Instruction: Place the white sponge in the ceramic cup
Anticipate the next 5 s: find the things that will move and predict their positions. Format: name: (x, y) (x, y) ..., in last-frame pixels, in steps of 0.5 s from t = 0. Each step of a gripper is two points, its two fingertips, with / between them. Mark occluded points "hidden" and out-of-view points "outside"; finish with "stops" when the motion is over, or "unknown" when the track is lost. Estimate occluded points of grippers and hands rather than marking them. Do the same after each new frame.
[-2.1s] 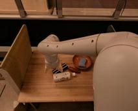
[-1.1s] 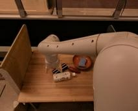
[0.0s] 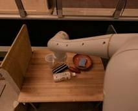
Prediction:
blue-gray sponge: (83, 62) (83, 62) (83, 62) (83, 62) (83, 62) (83, 62) (83, 62) (83, 62) (83, 62) (82, 62) (79, 58)
reddish-brown ceramic bowl: (83, 62) (83, 62) (83, 62) (83, 62) (83, 62) (83, 62) (83, 62) (84, 62) (85, 62) (82, 62) (79, 62)
robot's right gripper: (56, 65)/(69, 64) (65, 58)/(78, 58) (69, 59)/(81, 60) (78, 59)/(89, 62) (79, 59)/(90, 62) (77, 60)/(87, 62) (77, 63)/(87, 64) (81, 63)/(90, 64) (81, 63)/(88, 64) (81, 62)/(83, 62) (81, 59)/(81, 59)

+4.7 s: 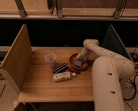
blue-gray sponge: (79, 62) (79, 56) (75, 50) (72, 48) (71, 47) (68, 45) (59, 45) (52, 47) (48, 48) (47, 50) (47, 52)
robot's right gripper: (81, 61)/(81, 61) (80, 56)/(81, 56) (77, 48)/(78, 48) (74, 46)/(74, 46) (74, 47)/(75, 47) (69, 42)/(70, 42) (58, 43)/(59, 43) (51, 44)/(52, 44) (47, 45)/(48, 44) (46, 47)/(46, 47) (46, 48)/(47, 48)

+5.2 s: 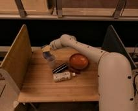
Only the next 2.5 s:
blue-gray sponge: (47, 52) (48, 54) (48, 54) (49, 54) (49, 55) (49, 56)
robot's right gripper: (46, 49)/(47, 49) (47, 50)/(47, 50) (46, 50)/(47, 49) (43, 52)/(49, 48) (42, 52)/(51, 47) (42, 52)/(51, 47)

